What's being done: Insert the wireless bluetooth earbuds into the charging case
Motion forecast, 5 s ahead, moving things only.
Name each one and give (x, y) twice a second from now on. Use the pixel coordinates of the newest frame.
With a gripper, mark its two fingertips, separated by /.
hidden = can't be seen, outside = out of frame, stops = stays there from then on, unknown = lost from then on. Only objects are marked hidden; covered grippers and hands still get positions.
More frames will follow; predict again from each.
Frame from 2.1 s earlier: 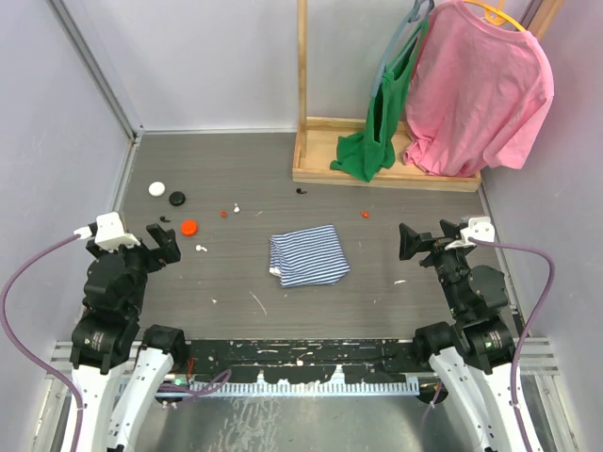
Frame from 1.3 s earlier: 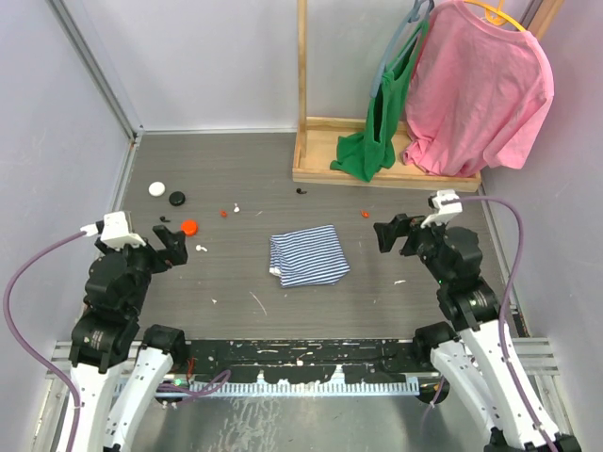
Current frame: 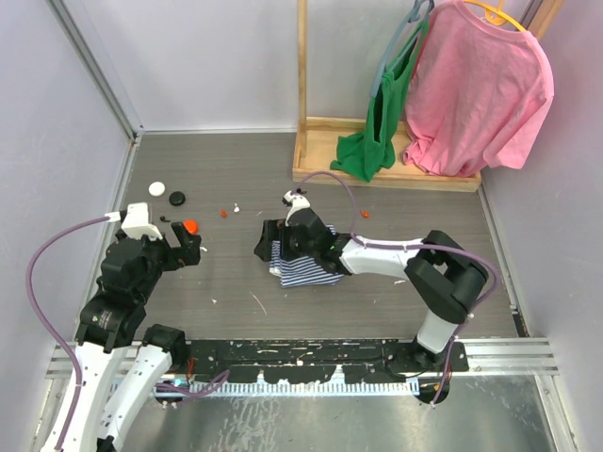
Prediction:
blue striped cloth: (308, 256) (310, 257) (340, 259) (383, 266) (411, 272) (427, 276) (432, 277) stops
robot's left gripper: (164, 240)/(199, 235) (164, 240)/(200, 237) (164, 240)/(200, 237) (164, 240)/(200, 237) (165, 240)/(201, 237) (165, 240)/(201, 237) (163, 240)/(200, 237) (166, 242)/(202, 237) (171, 241)/(206, 232) (162, 228)/(192, 211) (151, 214)/(176, 192)
robot's right gripper: (257, 250)/(284, 246) (265, 255)/(293, 254) (298, 252)/(325, 255) (344, 243)/(371, 254) (384, 236)/(407, 255) (415, 236)/(433, 261) (419, 235)/(439, 259) (412, 216)/(436, 235) (375, 220)/(405, 223) (365, 232)/(396, 228) (355, 240)/(385, 232)

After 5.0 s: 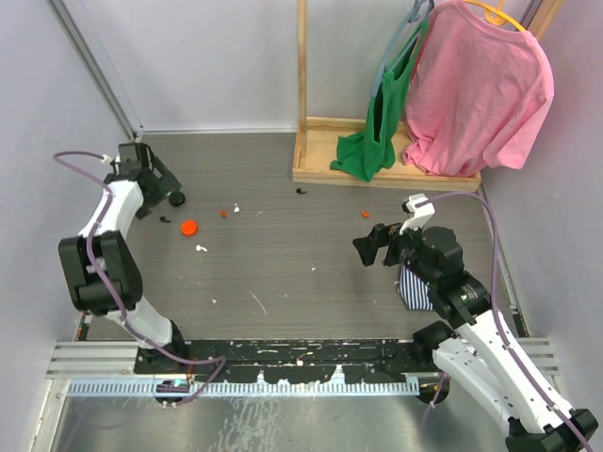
white charging case: hidden (156, 189) (156, 189) (154, 190) (160, 200) (177, 204) (203, 208) hidden hidden hidden hidden
robot's left gripper: (150, 212)/(175, 190) (145, 200)/(167, 180) (146, 199)/(165, 183) (149, 196)/(161, 185) (153, 203)/(164, 194) (167, 200)/(180, 191) (200, 210)/(215, 205) (235, 221)/(251, 223) (266, 225)/(279, 237) (287, 237)/(295, 253) (291, 239)/(298, 256)
robot's right gripper: (355, 240)/(385, 233) (352, 241)/(382, 234) (350, 243)/(380, 236) (350, 244)/(380, 237) (351, 243)/(380, 236) (351, 238)/(381, 230) (342, 233)/(370, 223) (328, 234)/(352, 224) (314, 233)/(333, 226) (301, 236)/(313, 231) (295, 246)/(303, 242)

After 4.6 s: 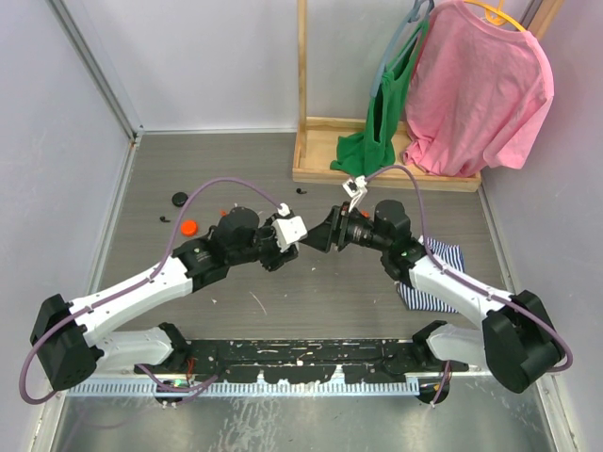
robot's left gripper: (289, 237)/(297, 254) (292, 239)/(298, 257) (294, 242)/(300, 260) (294, 244)/(300, 262) (290, 236)/(299, 263) (272, 227)/(291, 254) (270, 226)/(289, 245) (281, 227)/(297, 245) (286, 230)/(300, 248) (286, 228)/(299, 245) (282, 223)/(296, 240)
robot's right gripper: (298, 238)/(308, 233) (295, 249)/(303, 244) (290, 254)/(296, 249) (290, 257)/(295, 253) (291, 256)/(295, 252) (298, 245)/(302, 239) (299, 247)/(302, 240) (299, 251)/(300, 244) (300, 255)/(300, 246) stops

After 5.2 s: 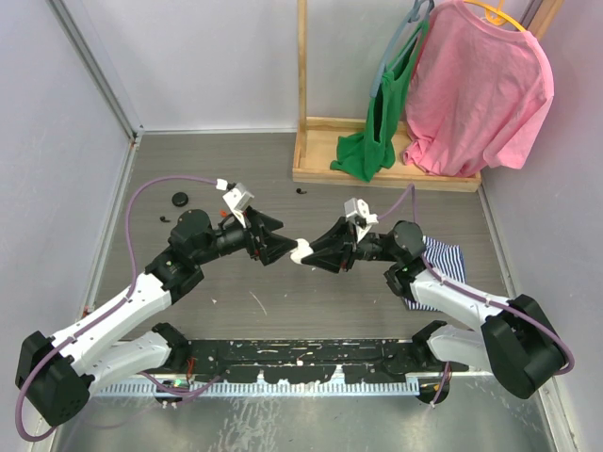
robot's left gripper: (282, 224)/(296, 240) (282, 228)/(294, 245) (292, 236)/(298, 247) (298, 243)/(300, 251) (298, 247)/(300, 252) (294, 249)/(295, 254) (293, 249)/(294, 255) (292, 250)/(293, 255) (281, 236)/(292, 260) (240, 221)/(271, 231) (200, 238)/(233, 228)
robot's right gripper: (301, 259)/(301, 250) (302, 258)/(302, 249) (301, 260)/(300, 251) (301, 263)/(300, 254) (301, 264)/(300, 255) (300, 267)/(298, 254) (297, 270)/(295, 257) (295, 270)/(294, 260) (296, 267)/(295, 258) (301, 267)/(302, 257) (303, 262)/(305, 253)

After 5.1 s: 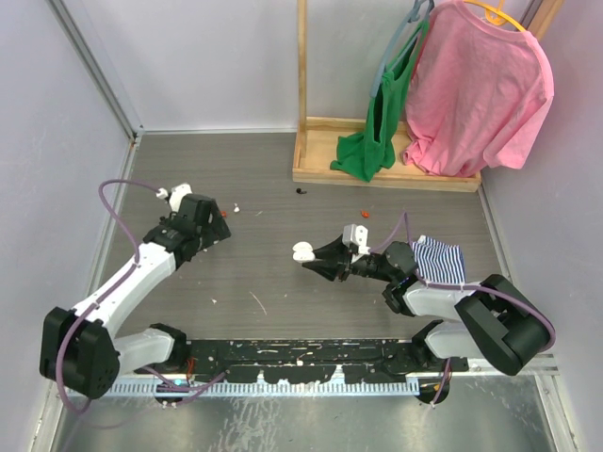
white charging case: (303, 252) (302, 253) (301, 256) (301, 257) (301, 257) (301, 254) (303, 246) (304, 238) (305, 230) stops
white earbud: (201, 249) (201, 249) (201, 249) (201, 249) (204, 246) (217, 238) hidden hidden hidden hidden hidden
robot's left gripper: (191, 244)/(222, 230) (181, 261)/(208, 242) (188, 253)/(203, 241) (195, 250)/(202, 244) (198, 248)/(202, 245) (212, 236)/(217, 233) (231, 223)/(236, 221) (253, 219)/(258, 218) (272, 219)/(277, 218) (292, 219)/(298, 219) (297, 220)/(303, 220)
robot's right gripper: (303, 262)/(305, 253) (302, 263)/(304, 254) (301, 266)/(303, 257) (301, 267)/(302, 258) (300, 267)/(302, 258) (301, 264)/(302, 255) (301, 258)/(304, 249) (303, 247)/(306, 238) (303, 240)/(307, 231) stops

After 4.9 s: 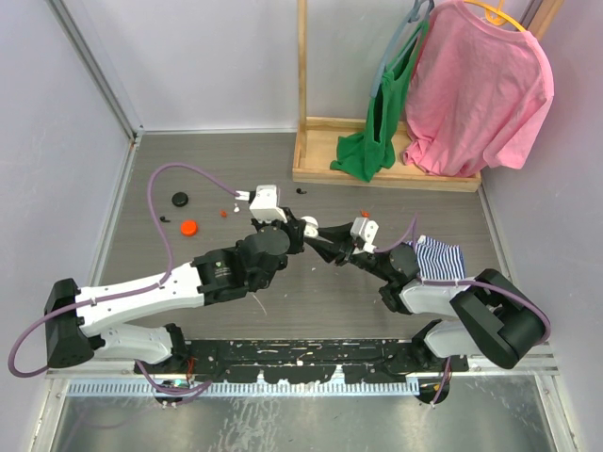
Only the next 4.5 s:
robot's left gripper: (297, 220)/(303, 220) (297, 221)/(303, 221) (297, 224)/(305, 224) (298, 226)/(308, 225) (294, 225)/(304, 225) (289, 220)/(297, 219) (296, 224)/(301, 224) (298, 225)/(303, 225) (296, 230)/(302, 229) (285, 229)/(297, 229)

